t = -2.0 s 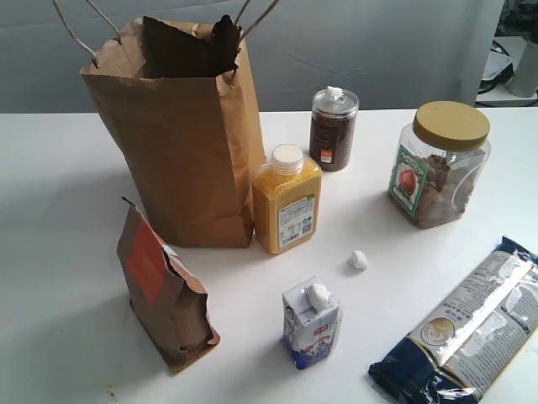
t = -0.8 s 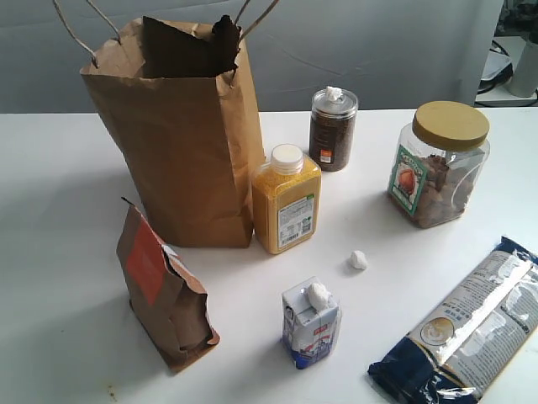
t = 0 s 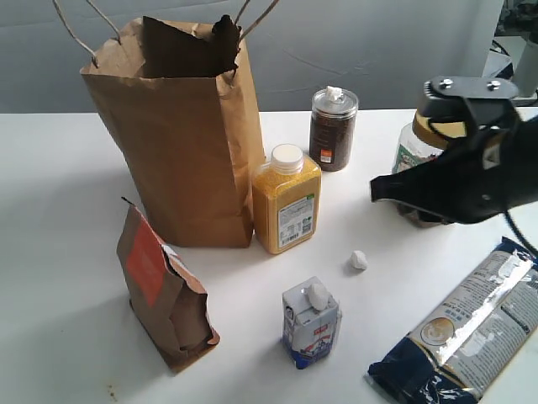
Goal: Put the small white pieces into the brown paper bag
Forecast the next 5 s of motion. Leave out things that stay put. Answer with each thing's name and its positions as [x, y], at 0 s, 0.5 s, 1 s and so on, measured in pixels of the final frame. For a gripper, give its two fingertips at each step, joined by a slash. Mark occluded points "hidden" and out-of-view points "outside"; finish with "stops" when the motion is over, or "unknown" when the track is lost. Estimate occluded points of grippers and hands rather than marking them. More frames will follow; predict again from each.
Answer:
small white piece: [359, 260] [359, 260] [359, 260] hidden hidden [236, 31] hidden hidden hidden hidden hidden
robot's right gripper: [402, 206]/[422, 206] [345, 245]/[388, 242] [339, 264]/[378, 261] [355, 263]/[362, 263] [338, 170]/[344, 169] [211, 22]/[217, 21] [164, 30]/[179, 28] [157, 28]/[201, 23] [221, 73]/[225, 72] [291, 212]/[311, 207] [304, 286]/[346, 273]

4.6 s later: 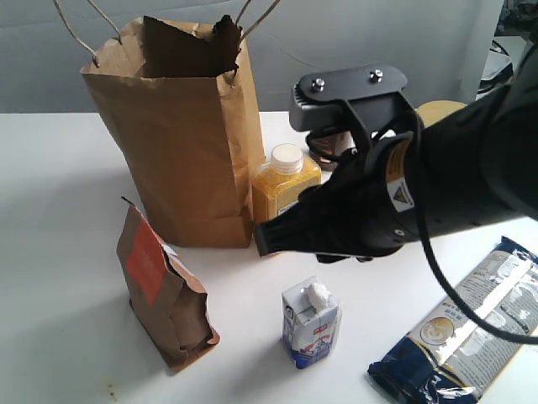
small white piece: [318, 296] hidden hidden hidden [240, 141] hidden hidden hidden hidden hidden hidden
robot's right gripper: [295, 232]/[325, 223] [302, 289]/[344, 276] [303, 304]/[318, 298] [295, 256]/[300, 254] [192, 74]/[197, 73] [164, 8]/[168, 7] [164, 26]/[207, 17] [158, 25]/[199, 18] [189, 132]/[189, 132] [315, 137]/[315, 137] [366, 79]/[366, 79]

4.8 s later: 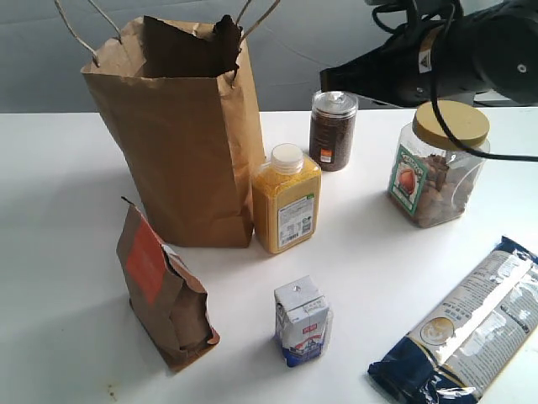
small white piece: [334, 93] [334, 93] [334, 93] [334, 93] hidden hidden [319, 125] [228, 78] hidden hidden hidden
robot's right gripper: [363, 83]/[363, 83] [331, 73]/[355, 70] [316, 77]/[355, 73] [315, 98]/[351, 93] [333, 98]/[336, 98] [352, 80]/[353, 80] [342, 128]/[343, 128] [234, 101]/[235, 101] [147, 21]/[148, 21] [142, 17]/[161, 18] [138, 25]/[188, 26]

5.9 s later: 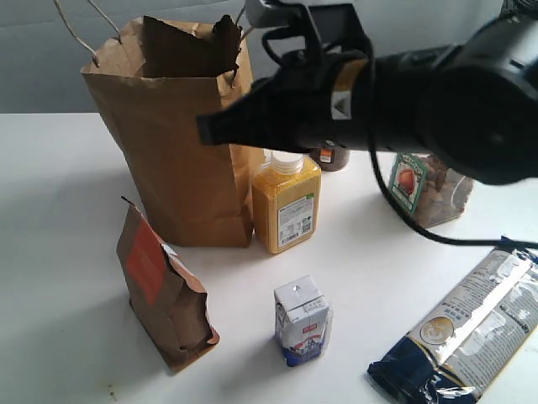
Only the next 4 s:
robot's right gripper: [232, 108]/[233, 108] [420, 149]/[420, 149] outside outside outside outside stops

